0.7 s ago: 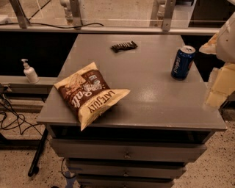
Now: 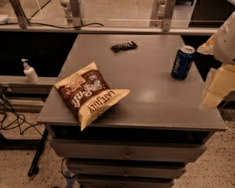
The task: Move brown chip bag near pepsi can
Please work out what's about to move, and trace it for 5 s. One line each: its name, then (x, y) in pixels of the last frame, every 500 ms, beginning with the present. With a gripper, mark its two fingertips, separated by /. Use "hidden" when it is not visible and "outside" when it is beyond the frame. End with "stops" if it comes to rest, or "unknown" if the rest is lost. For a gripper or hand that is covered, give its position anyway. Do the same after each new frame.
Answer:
brown chip bag: (89, 94) (89, 94) (89, 94) (89, 94) (89, 94) (89, 94) (88, 95) (91, 89) (99, 86) (108, 85) (117, 88)
robot gripper: (198, 50)/(203, 109) (182, 58)/(181, 115) (167, 65)/(159, 121) (168, 64)/(160, 120) (152, 66)/(143, 121) (128, 72)/(119, 124) (106, 79)/(98, 120) (104, 85)/(98, 109) (110, 88)/(106, 100) (119, 89)/(116, 94) (130, 91)/(127, 97)

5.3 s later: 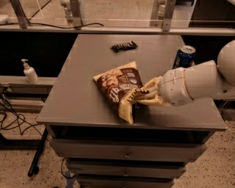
brown chip bag: (122, 90) (140, 86) (155, 82) (162, 79) (167, 77) (168, 78) (169, 79) (170, 80) stops
blue pepsi can: (183, 63) (183, 63) (183, 63) (184, 62) (186, 61) (187, 61) (188, 60) stops
robot gripper: (137, 93)/(135, 99) (157, 89)/(155, 95) (175, 82)/(173, 88) (185, 78)/(182, 85) (190, 77)/(188, 83) (188, 76)/(189, 86) (186, 75)/(190, 89) (185, 70)/(193, 95) (186, 58)/(201, 108) (212, 49)/(226, 104) outside

